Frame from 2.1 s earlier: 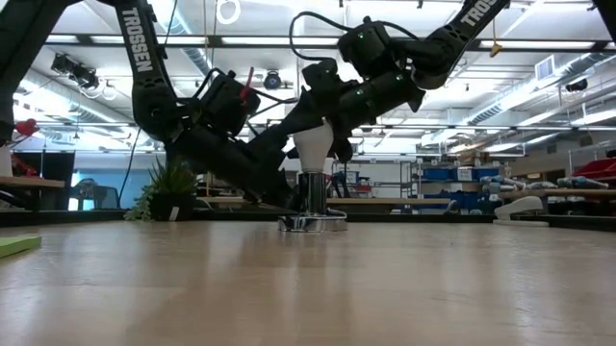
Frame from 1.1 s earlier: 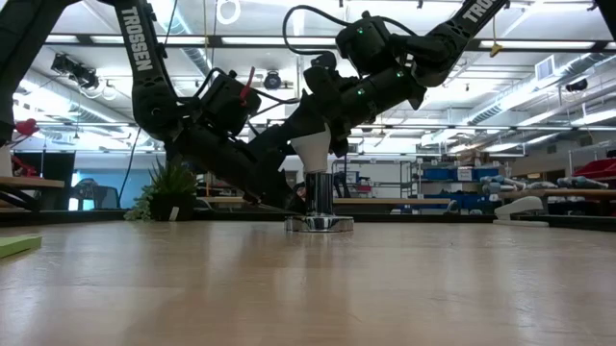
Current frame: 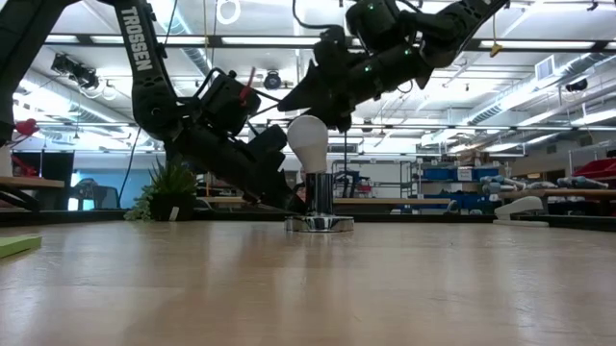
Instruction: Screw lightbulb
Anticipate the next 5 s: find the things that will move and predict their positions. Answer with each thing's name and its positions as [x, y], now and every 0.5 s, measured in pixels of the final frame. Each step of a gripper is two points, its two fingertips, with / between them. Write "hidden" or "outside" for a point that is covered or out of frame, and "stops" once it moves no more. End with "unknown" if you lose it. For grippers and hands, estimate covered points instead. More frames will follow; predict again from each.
white light bulb: [309, 145] [309, 145] [309, 145] [314, 145] [319, 145] [324, 145] [326, 145] [329, 145] [331, 145] stops
robot's left gripper: [308, 212]/[308, 212] [308, 211]/[308, 211] [309, 210]/[309, 210] [315, 203]/[315, 203] stops
robot's right gripper: [279, 107]/[289, 124] [298, 86]/[306, 100] [294, 88]/[302, 101] [293, 95]/[302, 107] [311, 108]/[317, 117] [317, 122]/[322, 126] [324, 125]/[329, 129] [331, 127]/[337, 132] [326, 127]/[339, 134] [323, 120]/[326, 125] [329, 121]/[334, 133]

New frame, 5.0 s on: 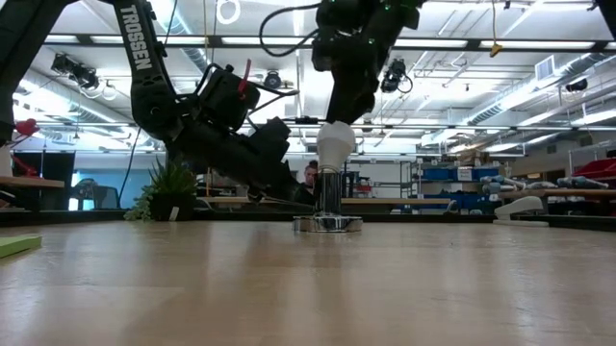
white light bulb: [335, 146] [341, 153] [346, 160] [386, 195] [397, 210] [389, 210] [381, 210] [359, 173] [333, 127] [318, 102] [319, 83]
robot's left gripper: [315, 202]/[315, 202] [315, 202]/[315, 202] [315, 202]/[315, 202] [315, 203]/[315, 203] [315, 203]/[315, 203] [314, 205]/[314, 205] [314, 205]/[314, 205] [314, 205]/[314, 205] [314, 205]/[314, 205] [314, 205]/[314, 205] [322, 186]/[322, 186]
robot's right gripper: [329, 121]/[334, 133] [333, 120]/[338, 134] [339, 122]/[347, 138] [360, 137]/[363, 146] [386, 191]/[410, 193] [370, 198]/[397, 206] [361, 209]/[390, 219] [356, 204]/[376, 210] [323, 136]/[335, 146] [306, 108]/[313, 116] [316, 95]/[322, 104]

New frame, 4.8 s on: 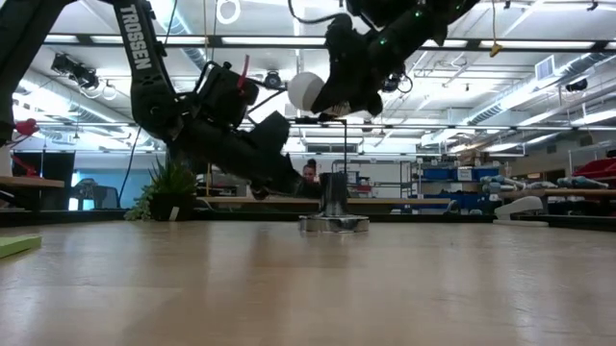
white light bulb: [314, 95] [326, 64] [323, 21] hidden hidden hidden hidden hidden hidden hidden hidden
robot's left gripper: [319, 195]/[319, 195] [316, 187]/[318, 185] [308, 70]/[307, 63] outside outside outside outside outside outside outside [317, 5]/outside
robot's right gripper: [313, 110]/[319, 118] [325, 80]/[330, 88] [308, 32]/[311, 44] outside outside outside outside outside outside outside outside

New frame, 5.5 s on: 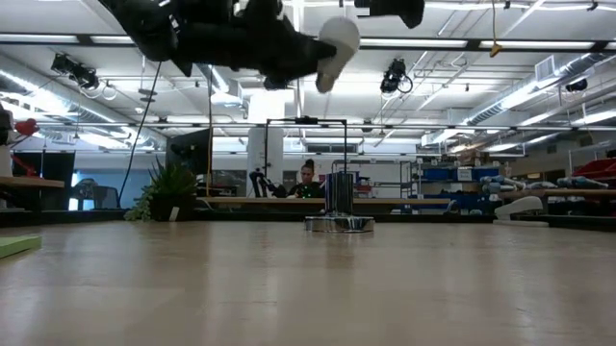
white light bulb: [336, 51] [339, 74] [342, 74] [343, 66] [343, 58] [344, 54] [345, 57] [350, 66] [358, 85] [357, 96] [363, 111]
robot's left gripper: [332, 62]/[334, 51] [334, 83]/[338, 77] [334, 82]/[338, 77] [335, 76]/[339, 70] [335, 68]/[340, 62] [335, 63]/[341, 57] [333, 74]/[339, 68] [325, 110]/[330, 106] [313, 119]/[316, 114] [301, 157]/[304, 156] [326, 190]/[330, 191]
robot's right gripper: outside/[357, 15] [334, 39]/[348, 61] [329, 56]/[343, 78] [330, 56]/[342, 77] [325, 45]/[337, 68] [325, 47]/[337, 67] [327, 49]/[338, 68] [331, 56]/[342, 74] [341, 82]/[351, 96] [338, 90]/[347, 105] [340, 108]/[348, 122]

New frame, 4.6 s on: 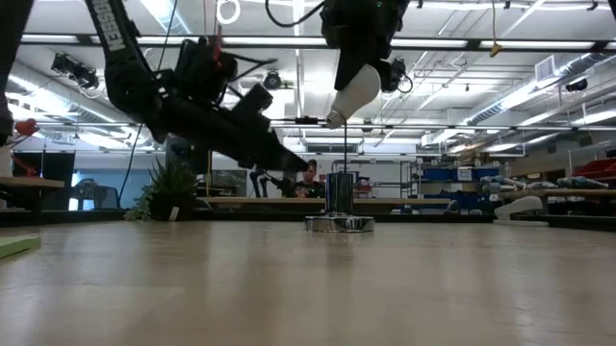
white light bulb: [355, 94] [365, 115] [376, 129] [384, 138] [383, 147] [377, 147] stops
chrome lamp socket base: [339, 208] [351, 208] [364, 208] [375, 209] [375, 209] [369, 209] stops
robot's left gripper: [304, 167]/[308, 166] [327, 192]/[331, 193] [348, 186]/[350, 186] [347, 189]/[350, 190] [346, 192]/[348, 193] stops
robot's right gripper: [338, 89]/[347, 105] [344, 113]/[351, 126] [362, 129]/[367, 139] [368, 137]/[372, 144] [372, 155]/[373, 161] [353, 157]/[355, 162] [346, 152]/[347, 156] [339, 128]/[339, 130] [352, 126]/[352, 126] [340, 74]/[340, 74] [348, 64]/[348, 64]

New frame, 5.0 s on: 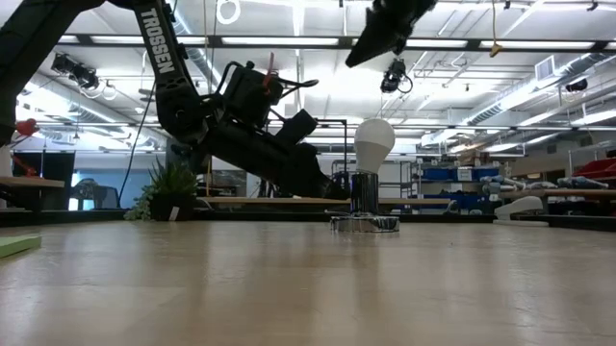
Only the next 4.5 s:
robot's right gripper: [348, 64]/[348, 64] [361, 54]/[362, 56] [370, 78]/[379, 89] [373, 100]/[383, 116] [371, 128]/[377, 137] [360, 124]/[363, 130] [370, 131]/[372, 137] [368, 114]/[372, 121] [360, 116]/[364, 124] [360, 125]/[366, 132]

